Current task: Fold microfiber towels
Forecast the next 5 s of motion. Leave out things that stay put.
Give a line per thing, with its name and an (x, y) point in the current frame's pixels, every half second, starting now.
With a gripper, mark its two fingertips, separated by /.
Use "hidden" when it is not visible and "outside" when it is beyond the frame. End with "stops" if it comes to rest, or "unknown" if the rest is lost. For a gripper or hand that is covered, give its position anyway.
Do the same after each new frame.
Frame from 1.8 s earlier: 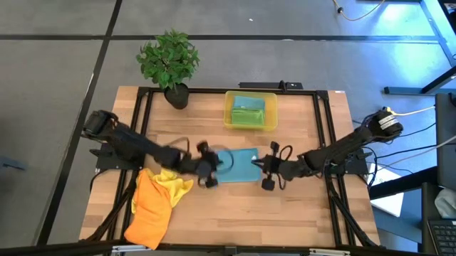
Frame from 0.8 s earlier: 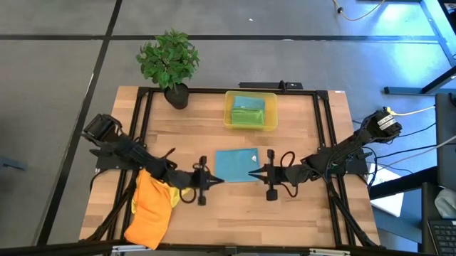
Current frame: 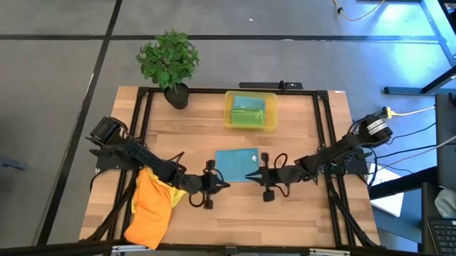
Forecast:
robot's left gripper: (230, 186)/(230, 187) (228, 188)/(228, 188) (228, 188)/(228, 188) (229, 193)/(229, 193) (240, 188)/(240, 193) (235, 186)/(235, 190) (233, 188)/(233, 192) (231, 181)/(231, 181) (223, 183)/(223, 183) (217, 169)/(217, 169) (216, 157)/(216, 157)
robot's right gripper: (246, 178)/(245, 177) (238, 184)/(238, 176) (237, 182)/(237, 174) (239, 177)/(239, 169) (252, 178)/(253, 170) (254, 161)/(256, 156) (251, 153)/(252, 152) (252, 150)/(252, 149) (252, 146)/(252, 146) (254, 154)/(255, 153) (257, 169)/(257, 169)

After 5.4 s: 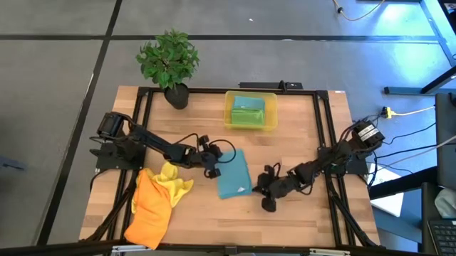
robot's left gripper: (222, 154)/(222, 154) (226, 189)/(226, 189) (222, 199)/(222, 200) (222, 196)/(219, 202) (223, 189)/(218, 193) (226, 191)/(222, 195) (223, 193)/(223, 193) (221, 196)/(221, 196) (217, 191)/(217, 191) (213, 173)/(213, 173) (214, 173)/(214, 173)
robot's right gripper: (253, 191)/(253, 190) (250, 191)/(250, 191) (247, 189)/(247, 186) (247, 193)/(246, 188) (248, 196)/(247, 190) (248, 197)/(247, 190) (253, 195)/(250, 190) (256, 200)/(251, 189) (255, 199)/(250, 186) (251, 198)/(246, 185) (239, 199)/(236, 184)

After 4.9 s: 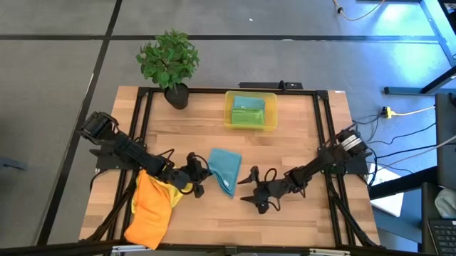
blue microfiber towel: (225, 170) (225, 170) (225, 170) (225, 170) (225, 169) (224, 168) (225, 174) (229, 187) stops
robot's left gripper: (214, 173)/(214, 173) (214, 173)/(214, 173) (214, 173)/(214, 173) (214, 173)/(214, 173) (215, 173)/(215, 173) (215, 173)/(215, 173) (212, 184)/(212, 184) (207, 204)/(207, 204) (217, 212)/(215, 216) (214, 202)/(211, 208) (217, 200)/(214, 205)
robot's right gripper: (240, 199)/(237, 184) (233, 202)/(230, 188) (230, 199)/(228, 185) (231, 195)/(229, 187) (231, 193)/(230, 186) (231, 191)/(231, 188) (239, 188)/(239, 188) (245, 206)/(245, 205) (243, 202)/(243, 201) stops

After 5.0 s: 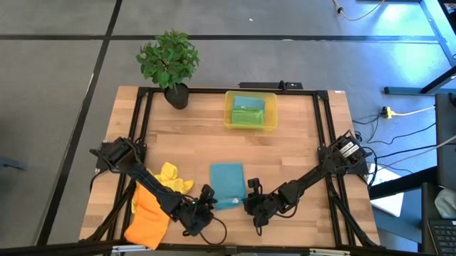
blue microfiber towel: (228, 186) (228, 186) (225, 196) (224, 195) (223, 193) (226, 189) (229, 177) (229, 180) (226, 193) (222, 187) (220, 188)
robot's left gripper: (217, 200)/(214, 205) (217, 204)/(215, 207) (215, 215)/(215, 215) (210, 208)/(210, 208) (206, 209)/(206, 209) (213, 200)/(213, 200) (213, 179)/(213, 179) (214, 194)/(214, 194) (214, 193)/(214, 193) (207, 192)/(207, 192) (203, 193)/(203, 193)
robot's right gripper: (243, 202)/(243, 201) (243, 202)/(243, 202) (242, 212)/(242, 211) (240, 208)/(240, 207) (236, 206)/(236, 206) (236, 198)/(236, 198) (239, 174)/(239, 173) (244, 189)/(244, 189) (239, 188)/(239, 187) (235, 177)/(235, 177) (230, 177)/(230, 177)

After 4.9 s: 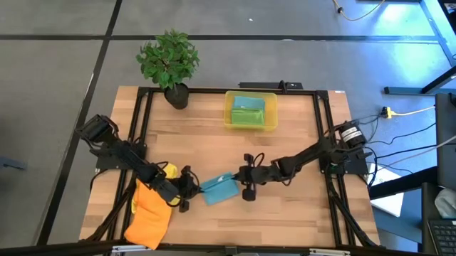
robot's left gripper: (203, 193)/(203, 193) (200, 193)/(200, 194) (202, 190)/(202, 194) (207, 182)/(207, 186) (217, 181)/(217, 185) (222, 177)/(222, 181) (221, 176)/(222, 179) (220, 176)/(220, 180) (224, 179)/(224, 183) stops
robot's right gripper: (231, 178)/(231, 177) (229, 174)/(229, 172) (227, 173)/(228, 167) (230, 188)/(228, 178) (234, 203)/(231, 193) (235, 205)/(231, 196) (233, 197)/(231, 188) (231, 199)/(229, 191) (230, 205)/(227, 196) (231, 201)/(229, 192) (226, 206)/(223, 197)

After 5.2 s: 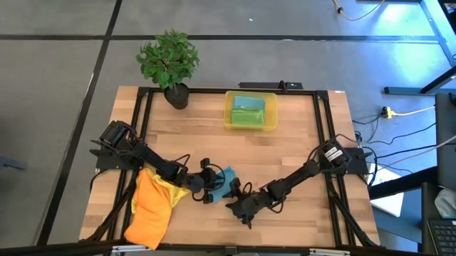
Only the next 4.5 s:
robot's left gripper: (224, 179)/(224, 183) (227, 180)/(227, 183) (218, 174)/(218, 177) (216, 173)/(217, 175) (216, 175)/(216, 175) (216, 176)/(216, 176) (217, 176)/(217, 176) (218, 175)/(218, 178) (209, 195)/(207, 201) (207, 198)/(205, 203)
robot's right gripper: (226, 206)/(223, 198) (227, 207)/(223, 194) (227, 198)/(223, 184) (228, 185)/(225, 173) (232, 184)/(227, 173) (232, 178)/(227, 169) (231, 179)/(228, 175) (230, 180)/(229, 180) stops

